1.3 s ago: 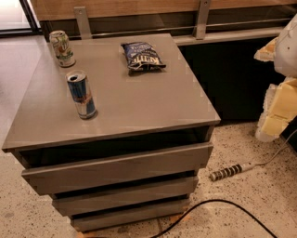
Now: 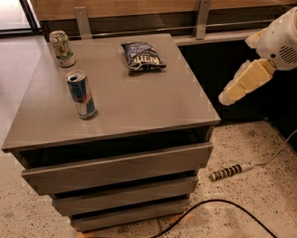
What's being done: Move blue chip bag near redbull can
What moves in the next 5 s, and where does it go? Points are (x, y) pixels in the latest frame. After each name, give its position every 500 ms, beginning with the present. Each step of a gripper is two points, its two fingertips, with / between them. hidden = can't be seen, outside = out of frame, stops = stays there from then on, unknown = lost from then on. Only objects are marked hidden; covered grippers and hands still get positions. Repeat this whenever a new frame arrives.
robot gripper with yellow fingers: (223, 100)/(246, 41) (210, 93)/(239, 43) (197, 85)/(232, 45) (191, 83)/(224, 46) (182, 80)/(213, 46) (171, 78)/(201, 45) (162, 75)/(191, 43) (154, 72)/(180, 41) (149, 72)/(174, 41) (146, 71)/(169, 43) (146, 68)/(160, 49)

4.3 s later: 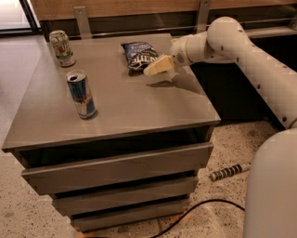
blue chip bag: (142, 57) (141, 56) (141, 56) (142, 55) (143, 58) (141, 64) (135, 73) (128, 80) (123, 84) (120, 88) (121, 93)
robot gripper with yellow fingers: (146, 72)/(172, 41) (146, 69)/(163, 47) (146, 66)/(155, 53) (149, 60)/(153, 55) (152, 59)/(155, 54) (152, 61)/(154, 57) (147, 69)/(149, 64) (140, 76)/(142, 70) (135, 80)/(138, 74) (132, 84)/(135, 78) (131, 91)/(139, 75)

